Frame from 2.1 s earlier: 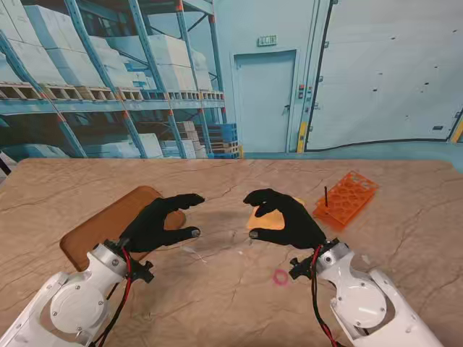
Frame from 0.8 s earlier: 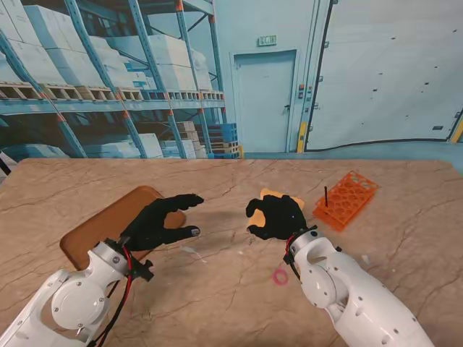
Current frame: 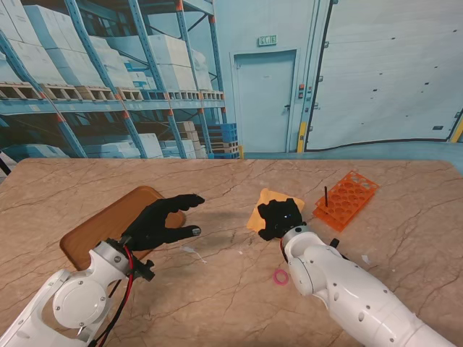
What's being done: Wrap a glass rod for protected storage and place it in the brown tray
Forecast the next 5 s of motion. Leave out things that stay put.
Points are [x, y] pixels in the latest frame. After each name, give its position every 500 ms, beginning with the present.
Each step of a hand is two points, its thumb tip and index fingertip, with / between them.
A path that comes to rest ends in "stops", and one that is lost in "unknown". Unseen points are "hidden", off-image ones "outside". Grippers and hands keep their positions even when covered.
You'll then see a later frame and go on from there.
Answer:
yellow-orange cloth: [275, 214] [275, 214] [275, 214] [276, 215] [274, 217] [266, 223] [253, 233] [243, 240] [238, 247] [237, 250] [237, 252]
right hand: [260, 233]/[262, 216] [260, 236]/[260, 216] [259, 234]/[257, 217] [259, 234]/[257, 218] [258, 235]/[254, 220] [250, 241]/[243, 228] [238, 249]/[230, 240] [229, 255]/[221, 249] [227, 265]/[221, 260] [225, 271]/[221, 265] [224, 266]/[220, 255]

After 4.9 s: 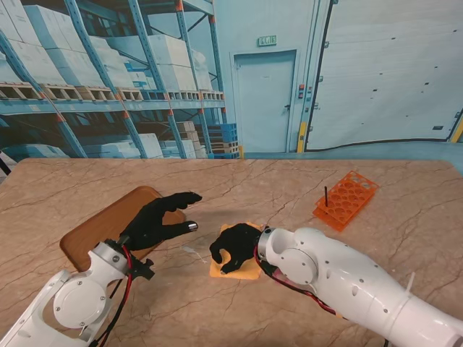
right hand: [222, 272]/[218, 262] [235, 236]/[227, 220] [294, 199]/[289, 178] [311, 203]/[305, 184] [327, 208]/[321, 191] [330, 206]/[326, 192] [327, 203]/[324, 194] [326, 200]/[322, 193] stops

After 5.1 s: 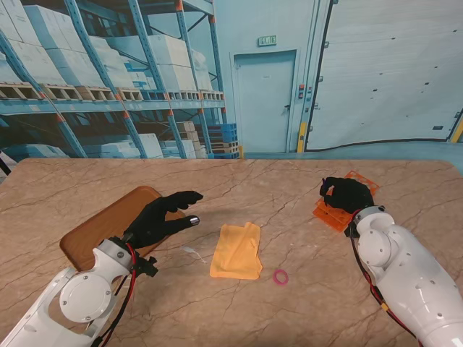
dark blue glass rod: [326, 198] [324, 198] [324, 198] [325, 198] [326, 198] [328, 195] [331, 191] [319, 190] [288, 205] [267, 233] [251, 243]
right hand: [325, 198]/[322, 194] [325, 198]/[322, 195] [325, 200]/[322, 196] [325, 200]/[323, 196] [326, 200]/[324, 196] [328, 198]/[327, 194] [331, 194]/[329, 190] [320, 193]/[318, 189] [290, 209]/[286, 205] [268, 235]/[265, 231] [252, 244]/[248, 240]

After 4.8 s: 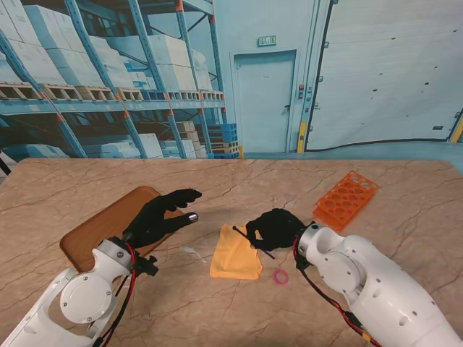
dark blue glass rod: [254, 243] [245, 244] [240, 246] [238, 245] [237, 246] [237, 247] [238, 250] stops
left hand: [197, 217]/[201, 194] [196, 218]/[200, 195] [197, 217]/[200, 195] [197, 216]/[200, 194] [197, 216]/[200, 194] [197, 215]/[200, 193] [197, 214]/[200, 193] [199, 219]/[202, 197] [206, 237]/[210, 216] [213, 252]/[216, 236] [213, 270]/[216, 252]
right hand: [255, 244]/[251, 239] [246, 245]/[241, 241] [239, 246]/[236, 242] [238, 247]/[235, 243] [237, 248]/[233, 243] [235, 250]/[232, 243] [235, 251]/[232, 241] [235, 246]/[234, 236] [238, 248]/[237, 238] [250, 266]/[244, 253] [258, 279]/[246, 266]

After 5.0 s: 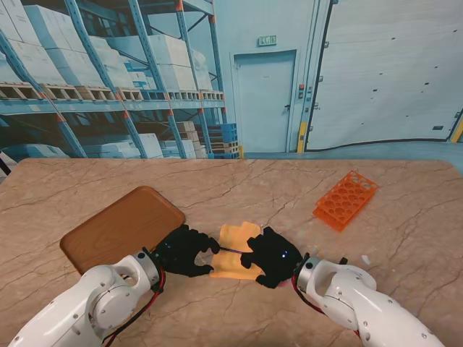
yellow-orange cloth: [237, 252] [237, 252] [237, 251] [237, 250] [237, 250] [237, 249] [238, 249] [239, 247] [239, 245] [238, 243] [238, 241]
left hand: [213, 270]/[216, 252] [216, 271]/[217, 252] [217, 270]/[216, 251] [216, 275]/[218, 256] [218, 285]/[224, 261] [221, 275]/[231, 260] [221, 265]/[226, 260] [223, 260]/[228, 255] [225, 256]/[229, 252] [224, 252]/[229, 247] [223, 245]/[227, 238]
right hand: [258, 279]/[246, 266] [258, 279]/[247, 271] [253, 274]/[241, 264] [252, 272]/[239, 262] [251, 270]/[238, 259] [251, 269]/[239, 258] [252, 267]/[244, 258] [248, 265]/[247, 252] [247, 273]/[245, 257] [249, 262]/[244, 253] [247, 250]/[241, 241]

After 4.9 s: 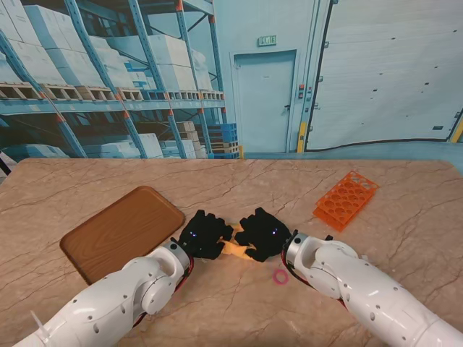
left hand: [224, 245]/[228, 239] [221, 243]/[226, 234] [222, 240]/[226, 226] [224, 238]/[227, 218] [229, 235]/[234, 213] [228, 238]/[233, 218] [227, 238]/[232, 223] [226, 238]/[230, 226] [224, 238]/[227, 226] stops
right hand: [247, 252]/[241, 243] [247, 244]/[241, 236] [249, 241]/[243, 229] [250, 237]/[246, 222] [249, 241]/[245, 221] [249, 238]/[245, 217] [250, 235]/[247, 222] [251, 232]/[249, 226] [251, 231]/[248, 226] [254, 235]/[250, 230] [256, 237]/[251, 231]

